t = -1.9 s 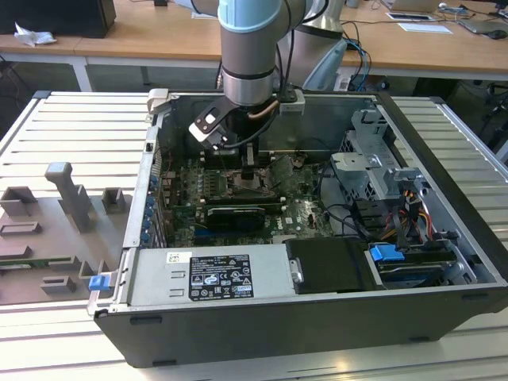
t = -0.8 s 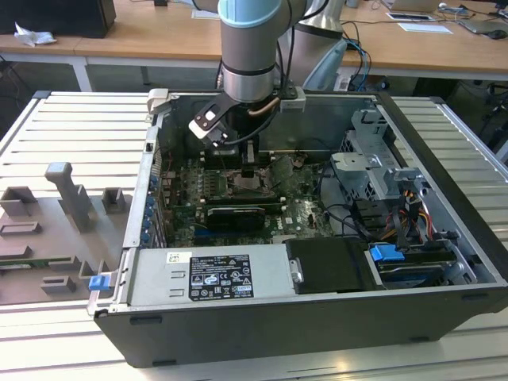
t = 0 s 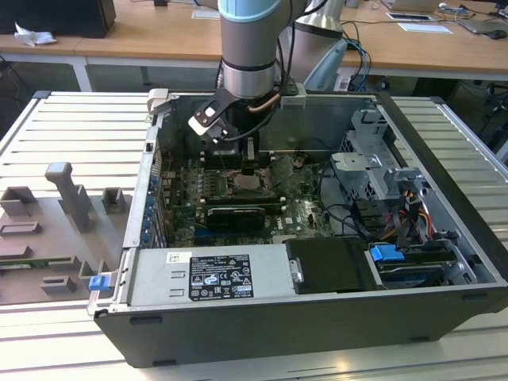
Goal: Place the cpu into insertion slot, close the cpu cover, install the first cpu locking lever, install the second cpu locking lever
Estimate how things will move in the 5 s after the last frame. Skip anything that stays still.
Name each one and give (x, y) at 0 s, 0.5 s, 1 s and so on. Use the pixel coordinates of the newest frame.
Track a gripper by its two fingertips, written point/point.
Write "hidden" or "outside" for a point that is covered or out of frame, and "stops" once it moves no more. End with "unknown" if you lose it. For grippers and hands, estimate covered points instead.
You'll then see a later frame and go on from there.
gripper: (248, 175)/(248, 174) (248, 170)/(248, 170) (249, 168)/(249, 168) (255, 168)/(255, 168) (258, 168)/(258, 168) (258, 166)/(258, 165) (259, 164)/(259, 164) (262, 163)/(262, 163) (263, 159)/(263, 159) (268, 158)/(268, 158) (273, 158)/(273, 158)

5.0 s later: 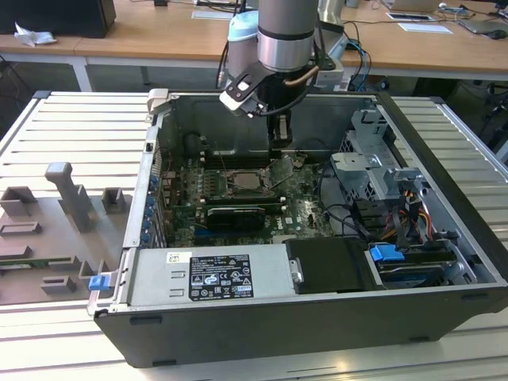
gripper: (273, 158)/(273, 158) (279, 158)/(279, 158) (282, 158)/(282, 158) (286, 158)/(286, 158) (289, 158)/(289, 158) (293, 158)/(293, 158) (295, 159)/(295, 158) (298, 159)/(298, 159) (300, 163)/(300, 162) stops

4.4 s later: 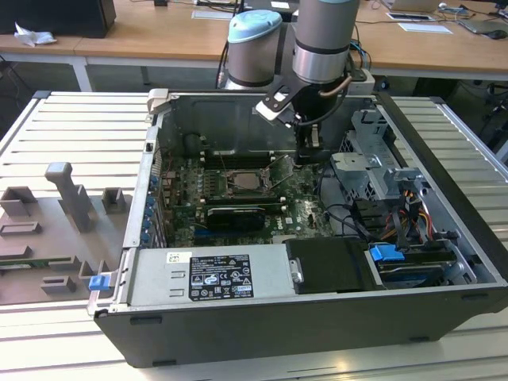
metal CPU socket cover: (279, 171) (279, 171) (278, 171) (278, 171) (276, 170) (275, 169) (274, 169) (272, 168) (271, 168) stops
gripper: (301, 164)/(301, 164) (299, 166)/(299, 166) (298, 166)/(298, 166) (296, 166)/(296, 166) (295, 166)/(295, 166) (292, 166)/(292, 166) (289, 166)/(289, 166) (286, 166)/(286, 166) (283, 166)/(283, 166) stops

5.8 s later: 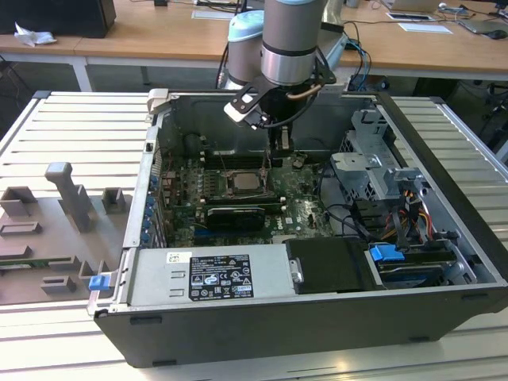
metal CPU socket cover: (265, 167) (255, 176) (248, 181) stops
gripper: (275, 166)/(275, 166) (271, 167)/(271, 166) (268, 171)/(268, 171) (262, 174)/(262, 173) (259, 174)/(259, 174) (256, 175)/(256, 175) (253, 176)/(253, 175) (249, 176)/(249, 176) (245, 177)/(245, 177) (240, 179)/(240, 179) (239, 182)/(239, 182)

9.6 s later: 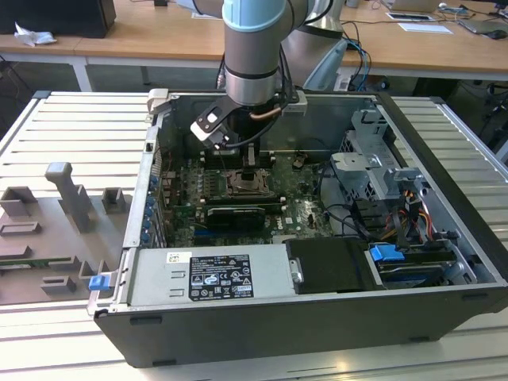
gripper: (248, 180)/(248, 179) (248, 179)/(248, 179) (248, 179)/(248, 178) (248, 176)/(248, 176) (248, 170)/(248, 170) (249, 164)/(249, 164) stops

